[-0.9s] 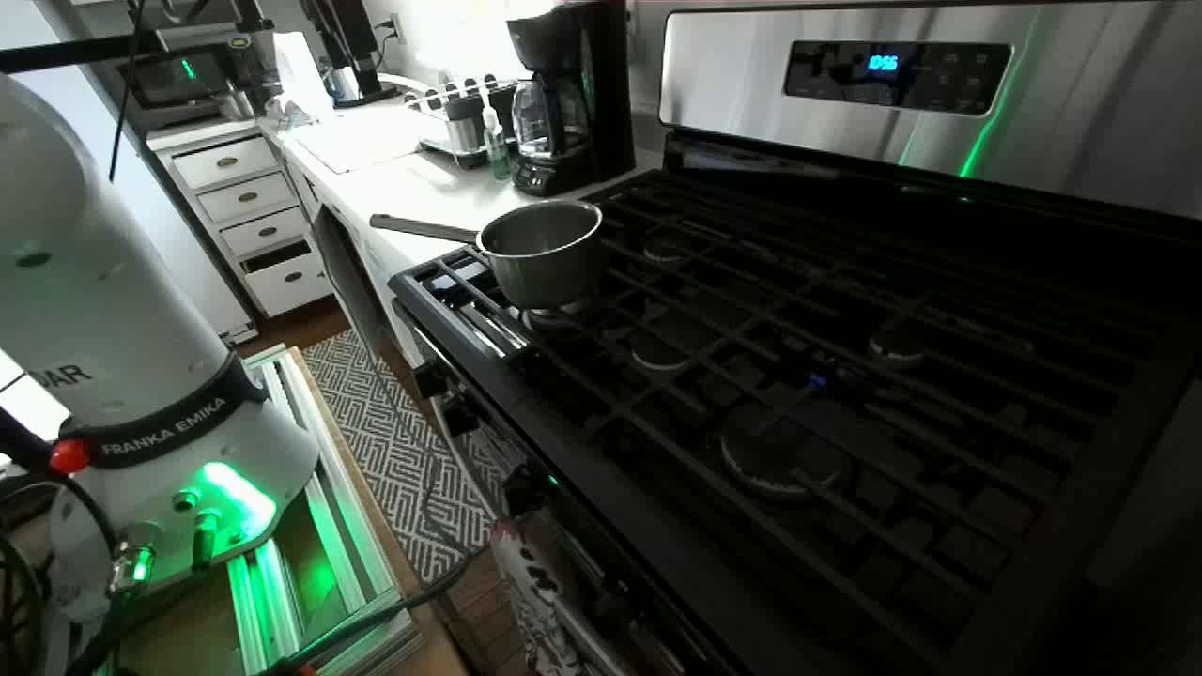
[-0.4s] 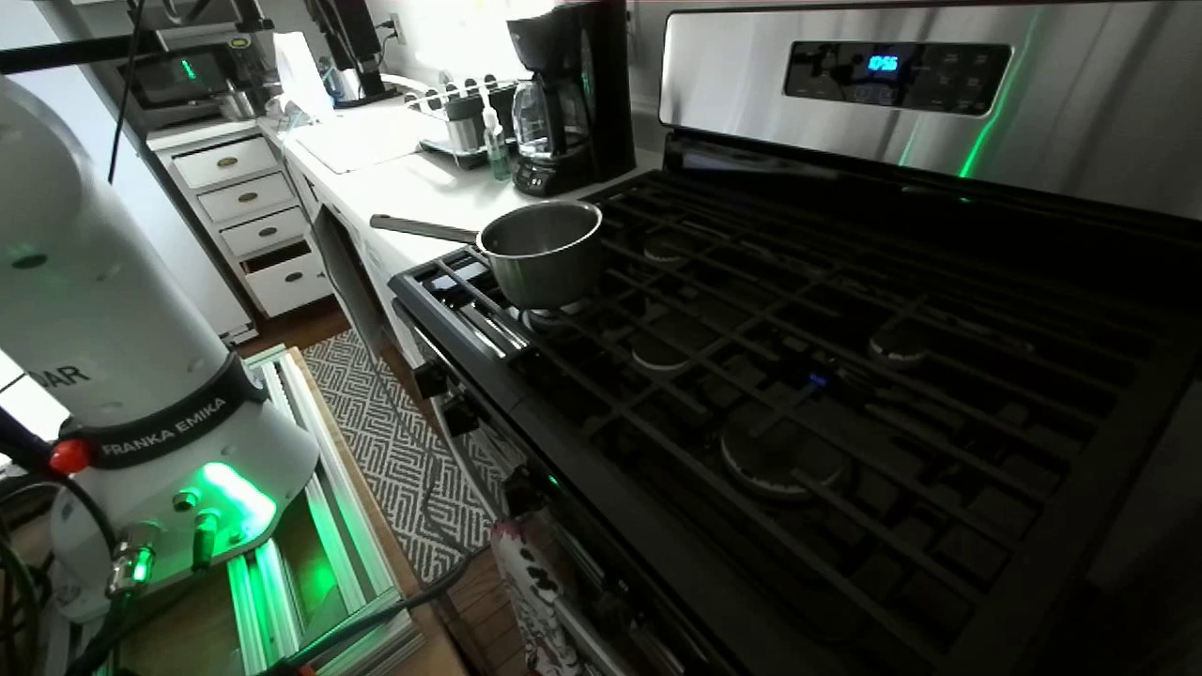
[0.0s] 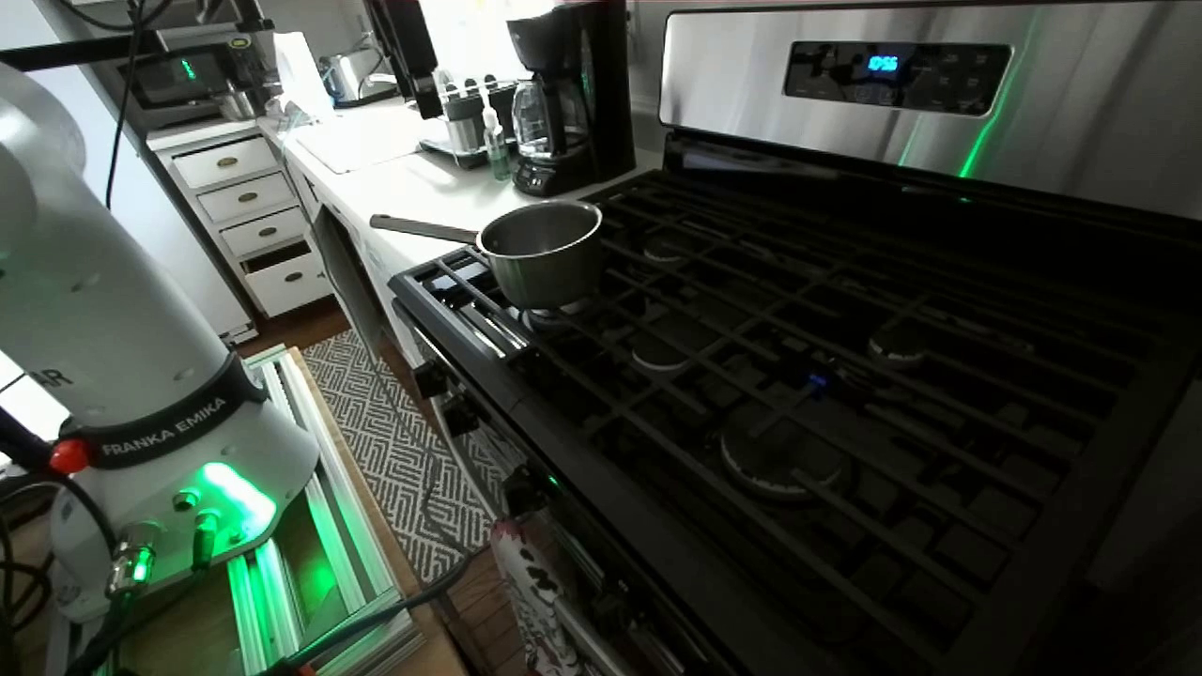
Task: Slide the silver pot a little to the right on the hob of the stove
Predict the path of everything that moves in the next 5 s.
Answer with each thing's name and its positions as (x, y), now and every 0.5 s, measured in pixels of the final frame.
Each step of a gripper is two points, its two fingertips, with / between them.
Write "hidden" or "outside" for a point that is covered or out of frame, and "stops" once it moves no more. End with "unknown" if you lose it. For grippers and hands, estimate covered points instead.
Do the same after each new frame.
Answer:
silver pot with long handle: (532, 252) (532, 252) (532, 252) (532, 252) (532, 252) (532, 252) (530, 252) (534, 251) (568, 251) (601, 250) (632, 250)
gripper: (434, 116)/(415, 96) (514, 161)/(486, 138) (526, 191)/(499, 167) (554, 258)/(523, 226) (557, 294)/(528, 257) (557, 293)/(542, 269) (556, 284)/(554, 281) (562, 284)/(561, 281) (600, 279)/(598, 276) (638, 283)/(636, 280) (676, 294)/(674, 290)

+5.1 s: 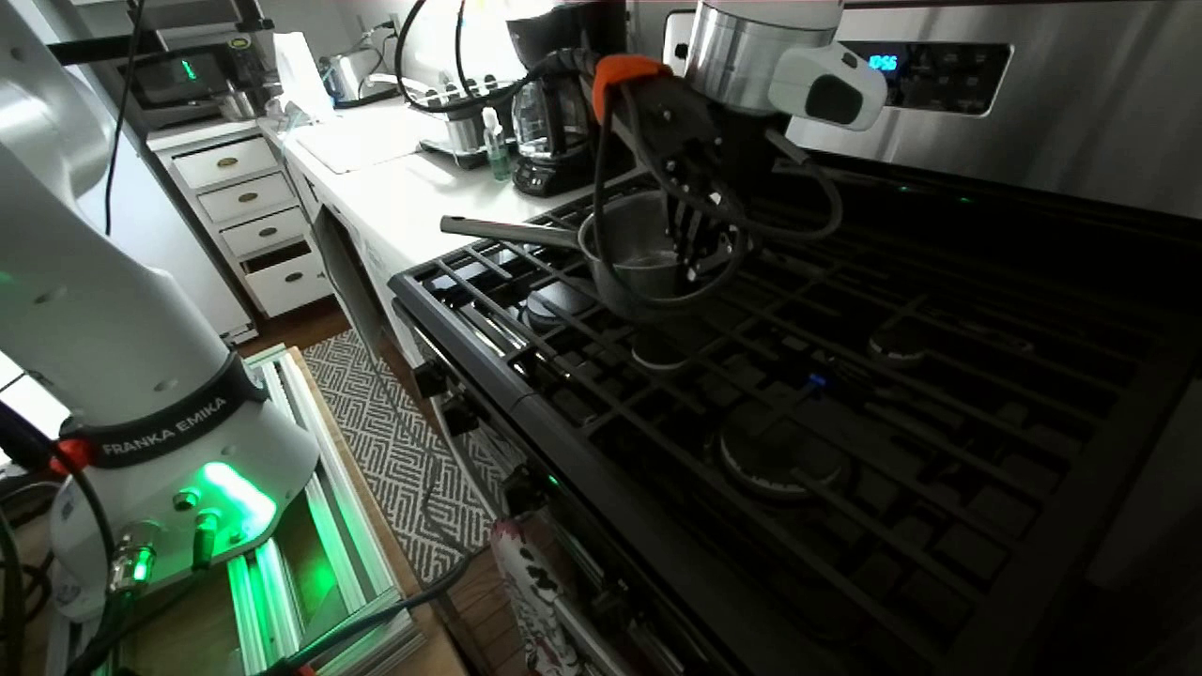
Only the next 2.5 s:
silver pot with long handle: (640, 250) (660, 267) stops
gripper: (684, 297)/(681, 294) (703, 312)/(700, 309) (717, 313)/(705, 298) (746, 298)/(711, 255) (751, 200)/(711, 151) (725, 72)/(686, 46)

